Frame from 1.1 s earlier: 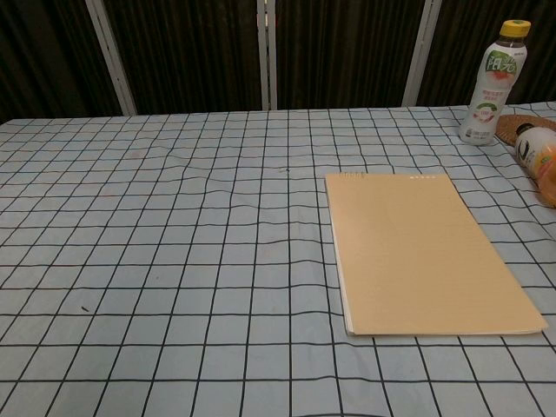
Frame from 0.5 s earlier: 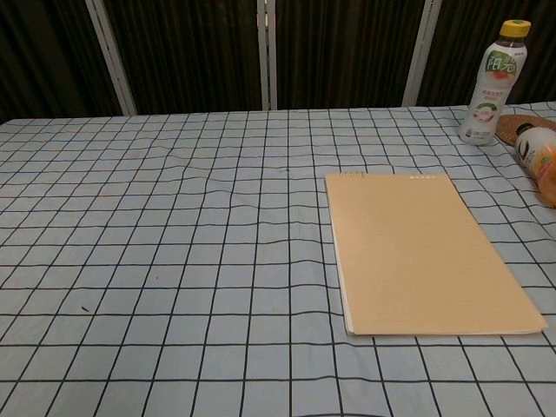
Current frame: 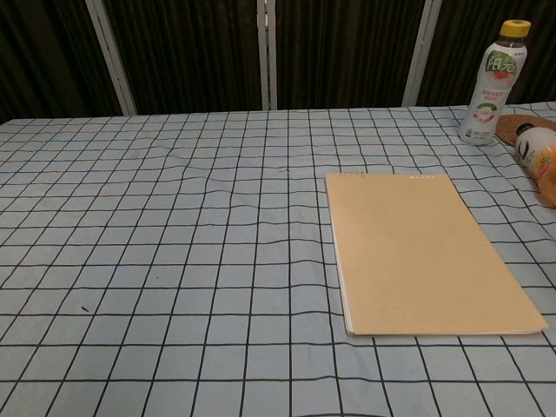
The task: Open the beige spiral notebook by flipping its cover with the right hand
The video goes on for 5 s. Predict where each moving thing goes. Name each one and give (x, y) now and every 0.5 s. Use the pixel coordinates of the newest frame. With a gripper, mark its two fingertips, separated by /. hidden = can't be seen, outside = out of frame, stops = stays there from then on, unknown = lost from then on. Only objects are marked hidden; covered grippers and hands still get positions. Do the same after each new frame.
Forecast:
beige spiral notebook: (422, 260) (422, 260) (422, 260) (422, 260) (422, 259) (420, 258) (418, 255) (412, 252) (412, 260) (430, 286) (455, 317)
orange-tipped robot gripper: outside (524, 195)/(554, 300) (476, 236)/(543, 347) (478, 242)/(539, 344) (481, 250)/(539, 342) (476, 252)/(529, 329) (465, 249)/(519, 312) (448, 249)/(485, 286) (452, 249)/(475, 264) (484, 268)/(505, 278) (528, 301)/(550, 313)

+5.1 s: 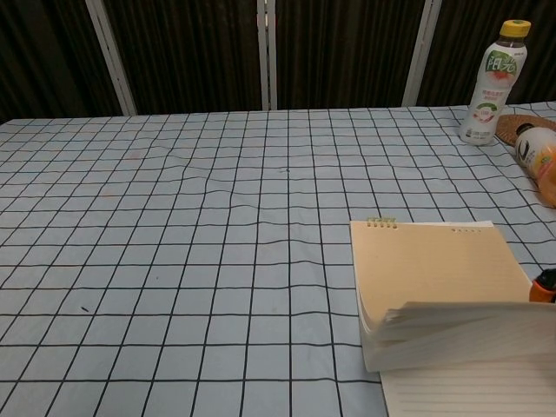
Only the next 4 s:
beige spiral notebook: (459, 321) (464, 321) (469, 287) (459, 247) (447, 232) (439, 231) (443, 281) stops
orange-tipped robot gripper: (534, 306)/(554, 317) (547, 276)/(554, 285) (535, 187)/(547, 192) (490, 111)/(500, 117) (461, 71)/(469, 76) (439, 46)/(446, 57) (418, 45)/(431, 104) (433, 42)/(446, 104) outside

